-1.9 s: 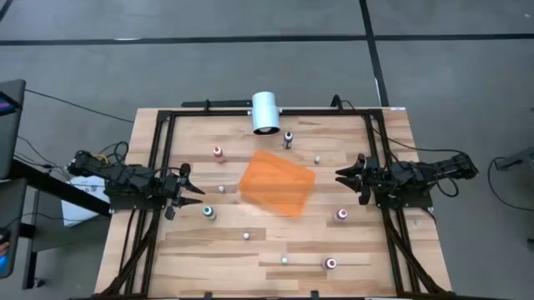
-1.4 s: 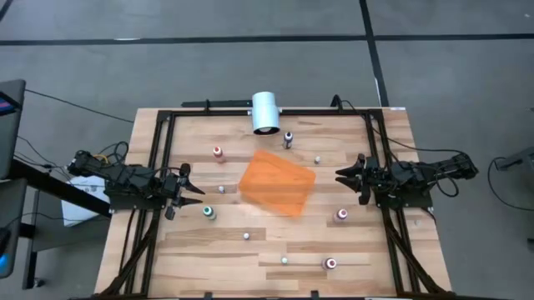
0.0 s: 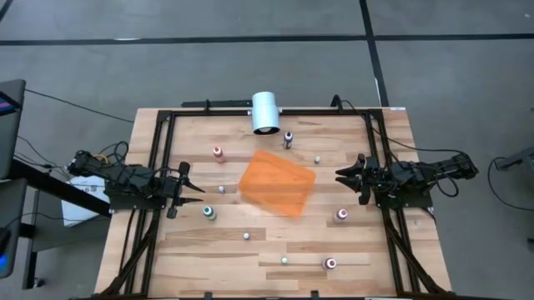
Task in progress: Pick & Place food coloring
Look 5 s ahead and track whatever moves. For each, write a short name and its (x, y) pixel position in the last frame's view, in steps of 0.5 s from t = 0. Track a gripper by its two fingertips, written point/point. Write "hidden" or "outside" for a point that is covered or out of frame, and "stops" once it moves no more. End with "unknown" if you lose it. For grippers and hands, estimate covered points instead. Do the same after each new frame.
robot's left gripper: (205, 194)/(203, 201) (205, 191)/(204, 198) (205, 177)/(205, 183) stops
robot's right gripper: (335, 179)/(335, 173) (335, 179)/(335, 173) (336, 177)/(335, 172) (339, 163)/(339, 158) (319, 146)/(322, 139) (294, 134)/(297, 126) (293, 144)/(294, 135) (287, 144)/(288, 135) (292, 142)/(294, 132) (295, 147)/(296, 137) (294, 142)/(296, 133)

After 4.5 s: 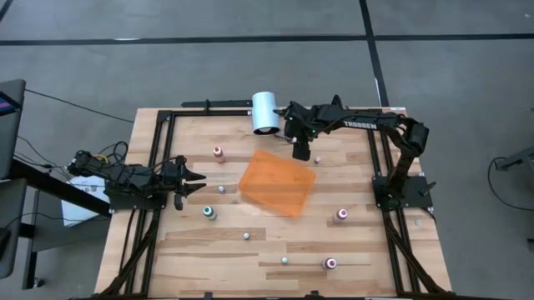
robot's left gripper: (206, 179)/(206, 185) (206, 179)/(206, 185) (206, 179)/(206, 185) (206, 179)/(206, 185) (206, 179)/(206, 184) (206, 179)/(206, 185) (206, 179)/(206, 185) (206, 179)/(206, 185) (206, 178)/(206, 184) (202, 170)/(201, 175) (206, 169)/(205, 173)
robot's right gripper: (295, 147)/(296, 137) (294, 142)/(296, 133) (296, 142)/(298, 133) (297, 140)/(298, 131) (294, 138)/(296, 130) (292, 140)/(295, 132) (292, 139)/(294, 134) (296, 141)/(298, 137) (307, 144)/(309, 139) (308, 142)/(308, 136) (297, 158)/(297, 151)

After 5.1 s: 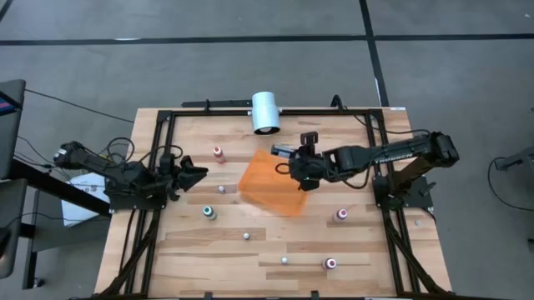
blue food coloring bottle: (284, 152) (277, 157) (278, 158) (278, 165) (274, 167) (272, 167) (272, 166) (272, 166) (271, 167) (272, 171) (270, 171)
robot's left gripper: (210, 171)/(208, 175) (245, 178)/(244, 184) (261, 169)/(262, 175) (260, 156)/(262, 162) (265, 159)/(266, 167) (265, 158)/(266, 166) (265, 158)/(267, 166) (265, 159)/(267, 167) (264, 154)/(267, 161) (269, 161)/(271, 168) (269, 163)/(270, 169)
robot's right gripper: (295, 158)/(295, 151) (290, 160)/(288, 154) (292, 157)/(289, 151) (292, 162)/(288, 157) (286, 161)/(282, 157) (284, 161)/(281, 157) (284, 161)/(281, 157) (284, 160)/(280, 156) (283, 160)/(280, 156) (284, 160)/(280, 156) (280, 164)/(276, 161)

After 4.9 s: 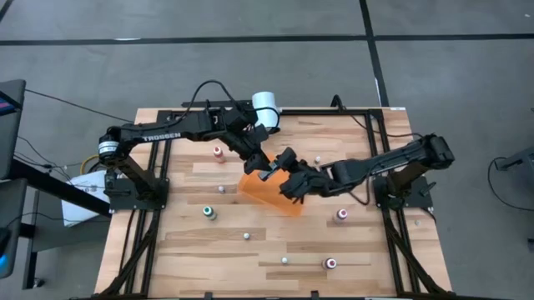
robot's left gripper: (270, 162)/(271, 169) (263, 163)/(266, 170) (264, 163)/(266, 170) (264, 164)/(267, 170) (265, 165)/(267, 171) (264, 161)/(266, 172) (259, 146)/(262, 158) (259, 152)/(261, 163) (262, 155)/(265, 166) (264, 160)/(266, 172) (265, 160)/(267, 172)

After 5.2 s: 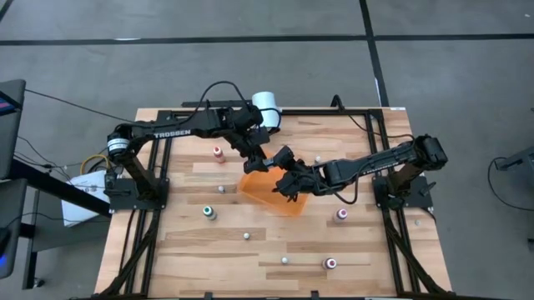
robot's left gripper: (266, 159)/(268, 171) (268, 160)/(269, 172) (270, 161)/(271, 172) (272, 165)/(272, 175) (269, 154)/(272, 165) (270, 156)/(270, 168) (269, 163)/(268, 174) (270, 166)/(270, 172) (271, 165)/(270, 170) (269, 162)/(269, 167) (278, 158)/(278, 163)
robot's right gripper: (280, 160)/(277, 156) (280, 160)/(277, 156) (281, 161)/(277, 157) (283, 162)/(279, 158) (282, 162)/(279, 158) (280, 164)/(276, 160) (278, 164)/(275, 160) (279, 164)/(275, 160) (280, 164)/(276, 160) (289, 148)/(285, 142) (314, 152)/(316, 142)

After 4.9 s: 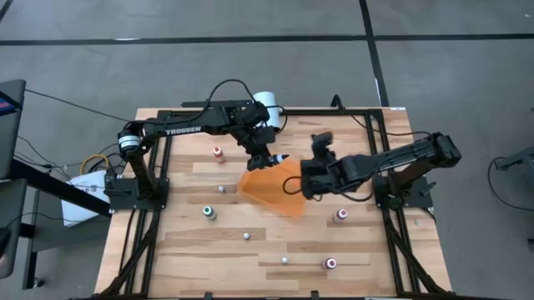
blue food coloring bottle: (275, 160) (278, 161) (282, 161) (283, 161) (283, 161) (283, 161) (283, 161) (284, 159) (287, 158) (299, 173) (291, 180)
robot's left gripper: (273, 160)/(272, 165) (286, 160)/(285, 165) (286, 162)/(284, 167) (287, 161)/(284, 165) (287, 160)/(284, 165) (287, 161)/(284, 165) (287, 161)/(284, 165) (285, 157)/(281, 165) (280, 151)/(275, 156) (269, 142)/(267, 147) (267, 138)/(264, 143)
robot's right gripper: (313, 146)/(313, 136) (310, 166)/(314, 158) (296, 160)/(300, 153) (288, 153)/(291, 146) (289, 150)/(290, 147) (289, 150)/(290, 149) (289, 150)/(290, 149) (290, 151)/(290, 150) (292, 154)/(292, 153) (296, 166)/(296, 166) (288, 173)/(288, 173)

